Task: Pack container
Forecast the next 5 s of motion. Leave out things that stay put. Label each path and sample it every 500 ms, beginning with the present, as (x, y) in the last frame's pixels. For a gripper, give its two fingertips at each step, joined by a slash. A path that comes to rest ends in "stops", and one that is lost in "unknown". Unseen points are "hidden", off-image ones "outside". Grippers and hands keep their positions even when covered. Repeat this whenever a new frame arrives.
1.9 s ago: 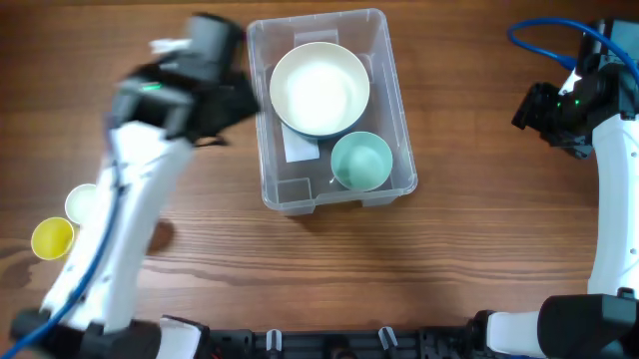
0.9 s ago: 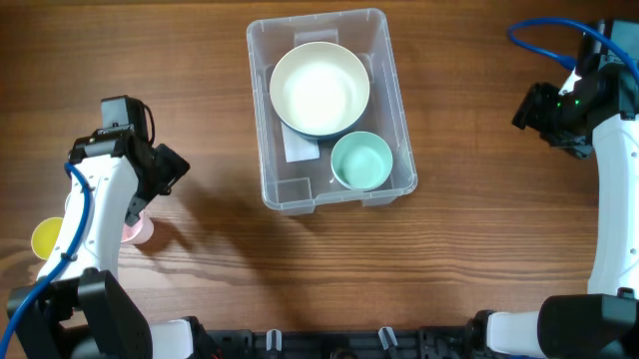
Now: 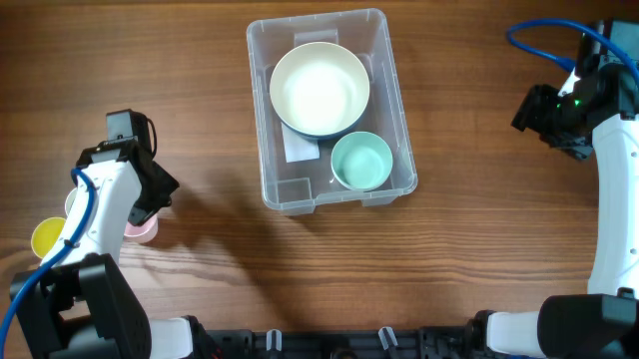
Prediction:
pink cup: (141, 225) hidden (300, 165) (296, 168) stops
cream cup: (91, 205) (91, 205) (91, 205) (91, 205) hidden (95, 206) (96, 206) (98, 207) (153, 148) (273, 148) (295, 161)
robot's left gripper: (154, 207)/(154, 206) (228, 106)/(228, 106) (319, 154)/(319, 154) (295, 166)/(328, 165) (80, 123)/(112, 91) (94, 196)/(117, 166) (97, 200)/(119, 175) (110, 191)/(110, 191) (172, 130)/(172, 130) (315, 135)/(315, 135) (287, 154)/(317, 152)

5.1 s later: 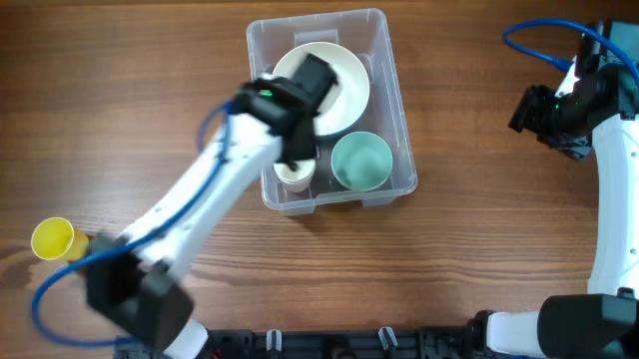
yellow cup: (59, 239) (59, 239) (61, 239) (64, 238) (80, 226) hidden (294, 154) stops
robot's left gripper: (262, 148)/(293, 144) (47, 209)/(65, 174) (45, 238)/(59, 203) (67, 238)/(79, 213) (102, 196)/(102, 196) (256, 107)/(257, 107) (309, 139)/(309, 139) (310, 151)/(316, 150) (279, 144)/(294, 139) (156, 134)/(184, 109) (131, 141)/(165, 105)
robot's right gripper: (515, 122)/(552, 140) (515, 122)/(552, 140) (515, 122)/(552, 140) (515, 122)/(552, 140) (515, 122)/(552, 140) (514, 122)/(551, 140) (514, 122)/(551, 140) (514, 122)/(551, 140) (519, 125)/(543, 137) (458, 126)/(471, 128) (411, 143)/(419, 143)

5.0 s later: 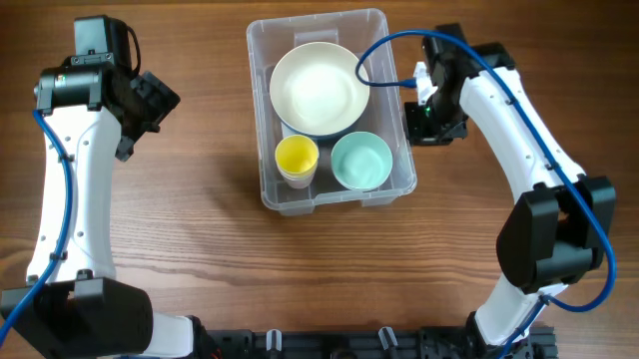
cream cup: (298, 163) (292, 162) (286, 161) stops
robot's left gripper: (131, 141)/(165, 105) (129, 135)/(166, 101) (130, 84)/(180, 58) (152, 113)/(204, 97) (158, 186)/(216, 181) (154, 202)/(212, 199) stops
robot's right gripper: (411, 143)/(419, 143) (405, 130)/(417, 130) (407, 57)/(456, 57) (461, 49)/(517, 62) (476, 144)/(533, 157) (468, 167)/(523, 179) (469, 176)/(524, 188) (479, 203)/(540, 204) (446, 188)/(504, 173) (417, 206)/(466, 184) (424, 200)/(475, 184)

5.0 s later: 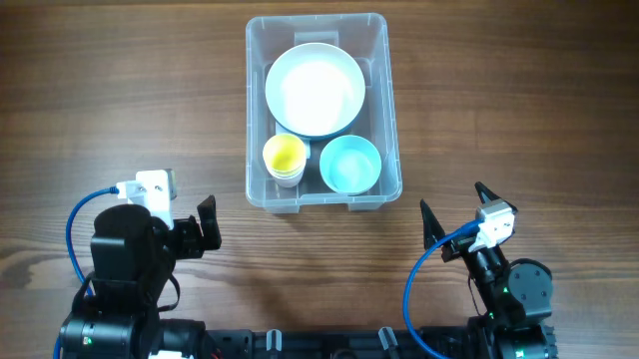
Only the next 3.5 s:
robot's left gripper: (154, 202)/(212, 199) (154, 202)/(212, 199) (154, 202)/(212, 199) (143, 225)/(202, 219) (153, 184)/(209, 183) (164, 187)/(217, 188) (173, 189)/(224, 192) (173, 188)/(224, 192)

